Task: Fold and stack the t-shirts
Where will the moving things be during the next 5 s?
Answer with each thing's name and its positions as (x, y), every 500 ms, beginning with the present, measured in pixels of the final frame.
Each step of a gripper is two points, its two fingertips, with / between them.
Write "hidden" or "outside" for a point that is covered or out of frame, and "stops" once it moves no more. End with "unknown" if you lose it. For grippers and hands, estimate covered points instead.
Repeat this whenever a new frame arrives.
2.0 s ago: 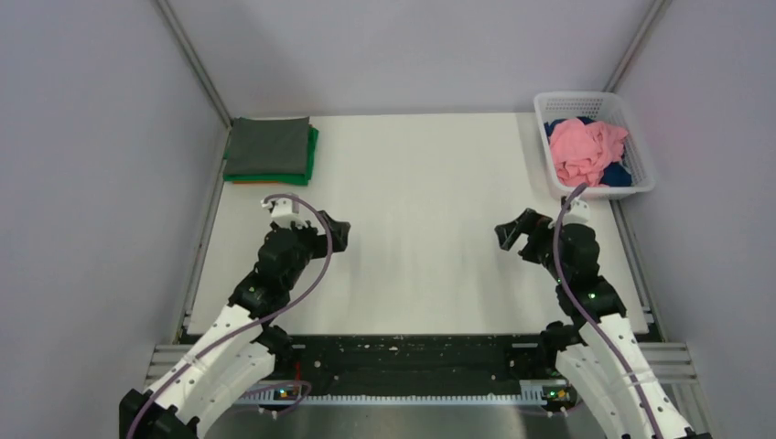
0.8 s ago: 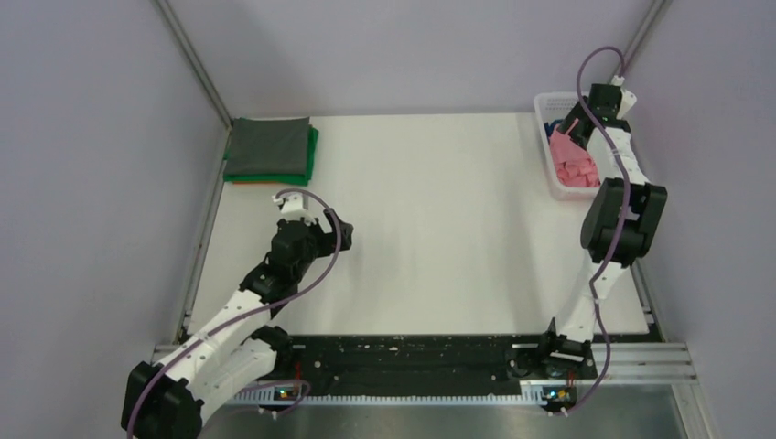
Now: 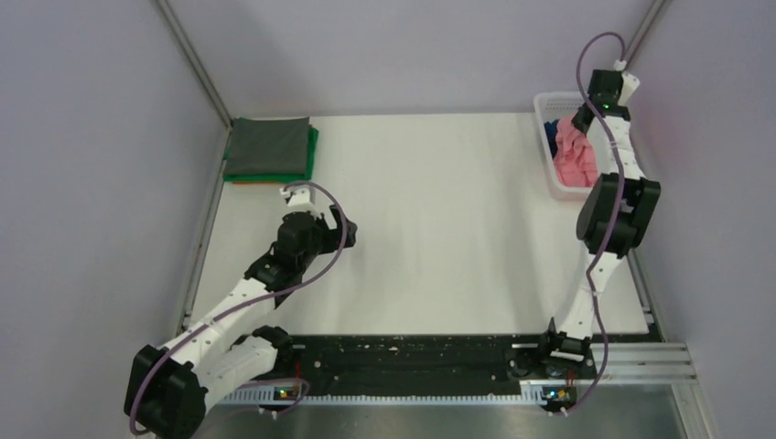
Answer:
pink t-shirt: (584, 152) (560, 101) (409, 148) (402, 219) (417, 229) stops
robot's left gripper: (324, 231)/(355, 225) (322, 229)/(353, 223) (313, 226)/(344, 218) (298, 228)/(329, 215) (305, 255)/(335, 239) (302, 271)/(324, 255) (317, 262)/(325, 256) (321, 253)/(321, 253) (320, 252)/(320, 252) stops
robot's right gripper: (585, 126)/(585, 127) (569, 27)/(570, 27) (415, 72)/(416, 71) (476, 186)/(498, 191) (502, 209)/(535, 220) (496, 222)/(529, 232) (497, 222)/(529, 232) (498, 222)/(530, 232) (493, 233)/(523, 240) (484, 246)/(499, 249) (498, 232)/(498, 232)

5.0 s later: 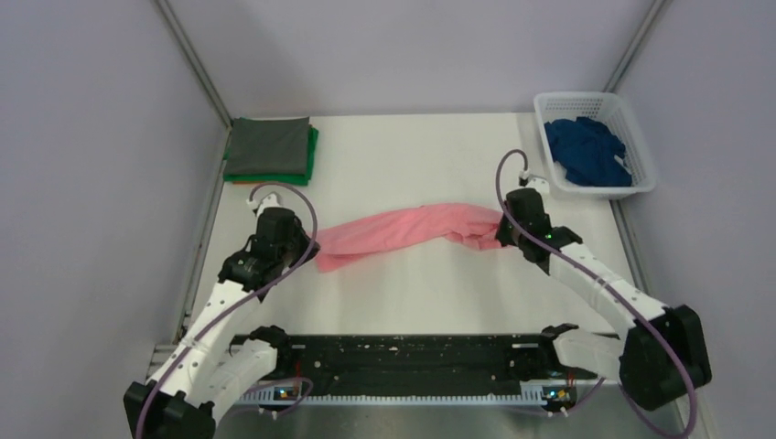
pink t-shirt: (413, 229) (411, 212) (396, 179) (417, 87) (414, 162) (421, 240) stops
robot's left gripper: (317, 245)/(317, 245) (276, 192)/(276, 192) (279, 83)/(279, 83) (249, 6)/(249, 6) (306, 220)/(306, 220) (287, 264)/(298, 252) (277, 253)/(300, 230) (328, 232)/(352, 214) (326, 239)/(351, 222) stops
robot's right gripper: (501, 228)/(502, 228) (549, 174)/(549, 174) (531, 99)/(532, 99) outside (510, 215)/(511, 215) (506, 262)/(536, 271) (503, 241)/(536, 251) (458, 204)/(488, 209) (447, 166)/(476, 171) (445, 135)/(473, 139) (421, 150)/(447, 148)

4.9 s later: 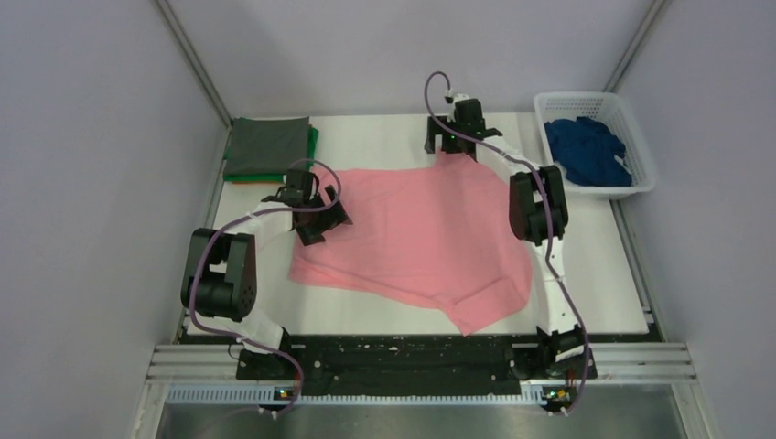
pink t-shirt: (421, 235) (418, 235) (414, 233) (413, 231) (418, 230) (424, 225) (430, 219) (434, 211) stops
robot's left gripper: (324, 239)/(350, 222) (324, 239)/(350, 223) (322, 240)/(348, 224) (320, 242)/(347, 226) (316, 243)/(343, 227) (328, 209)/(354, 194) (344, 186)/(369, 172) (350, 173)/(375, 160) (310, 225)/(340, 212) (313, 239)/(332, 230) (325, 235)/(325, 235)
robot's right gripper: (424, 148)/(451, 146) (413, 150)/(439, 147) (389, 159)/(411, 149) (393, 160)/(416, 146) (427, 181)/(456, 171) (439, 190)/(469, 183) (467, 172)/(495, 176) (476, 165)/(505, 168) (480, 223)/(511, 227) (470, 266)/(501, 269) (473, 292)/(505, 295)

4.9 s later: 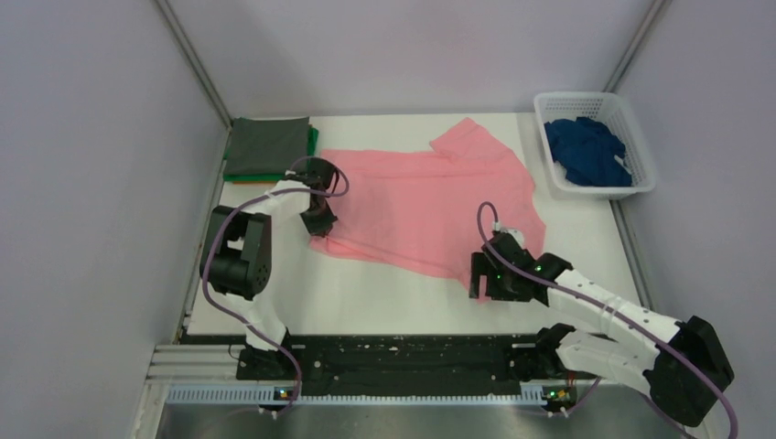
pink t-shirt: (433, 210) (433, 210) (438, 223) (444, 244) (444, 248) (444, 249) (443, 246) (439, 233) (438, 220) stops
robot's left gripper: (325, 235)/(325, 235) (328, 238)/(328, 238) (324, 265)/(324, 265) (321, 309)/(322, 309) (310, 344)/(339, 329) (329, 267)/(362, 252) (333, 212)/(361, 200) (339, 190)/(364, 175) (339, 168)/(360, 150) (328, 210)/(356, 193) (299, 292)/(322, 275)
robot's right gripper: (472, 292)/(504, 294) (487, 292)/(489, 292) (501, 311)/(502, 311) (501, 343)/(513, 343) (476, 303)/(515, 303) (469, 243)/(505, 249) (464, 190)/(497, 196) (462, 179)/(491, 187) (462, 154)/(489, 165) (493, 187)/(526, 199) (505, 235)/(536, 250)

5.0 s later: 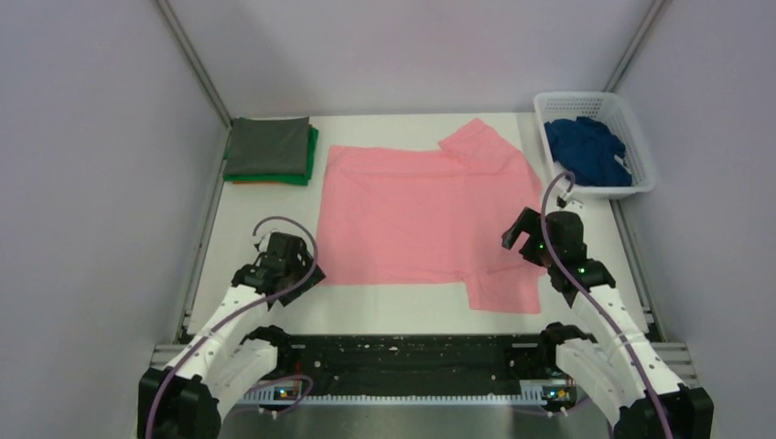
robot's left gripper: (300, 293)/(322, 277) (308, 287)/(317, 279) (316, 279)/(316, 279) (314, 282)/(314, 282) (314, 283)/(314, 283) (311, 287)/(311, 287) (307, 293)/(307, 293) (310, 284)/(310, 284) (313, 256)/(313, 256) (310, 239)/(310, 239) (308, 231)/(308, 231)
robot's right gripper: (506, 234)/(537, 249) (507, 237)/(538, 252) (508, 247)/(538, 263) (500, 278)/(527, 292) (507, 299)/(526, 311) (514, 302)/(514, 302) (514, 318)/(514, 319) (504, 286)/(504, 286) (503, 244)/(503, 244) (504, 219)/(505, 219) (502, 208)/(502, 208)

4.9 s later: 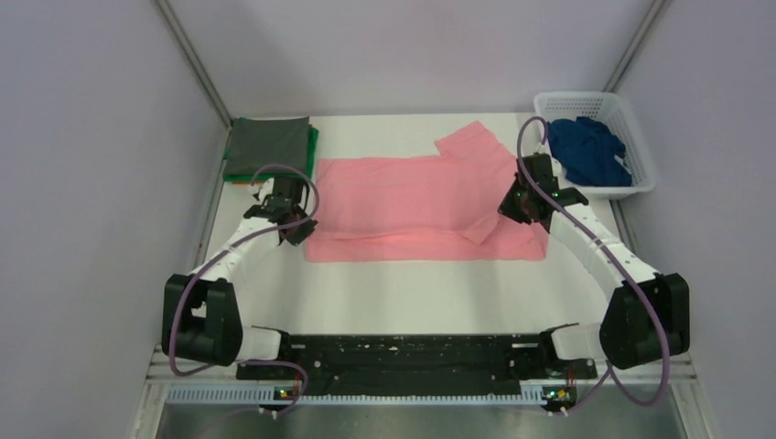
pink t-shirt: (432, 203) (432, 203) (432, 203) (432, 203) (432, 203) (432, 203) (434, 214) (433, 248) (431, 264) stops
robot's left gripper: (309, 233)/(309, 233) (306, 231)/(316, 222) (302, 221)/(328, 200) (315, 251)/(340, 232) (315, 251)/(340, 231) (325, 236)/(350, 218) (342, 240)/(364, 222) (331, 287)/(354, 269) (330, 301)/(350, 280) (310, 277)/(336, 257) (293, 219)/(319, 206)
robot's right gripper: (502, 210)/(503, 210) (495, 201)/(497, 202) (477, 191)/(501, 207) (459, 219)/(484, 231) (445, 185)/(469, 197) (458, 200)/(484, 210) (466, 224)/(492, 236) (471, 268)/(499, 280) (474, 278)/(502, 291) (480, 234)/(513, 246) (481, 223)/(516, 232)

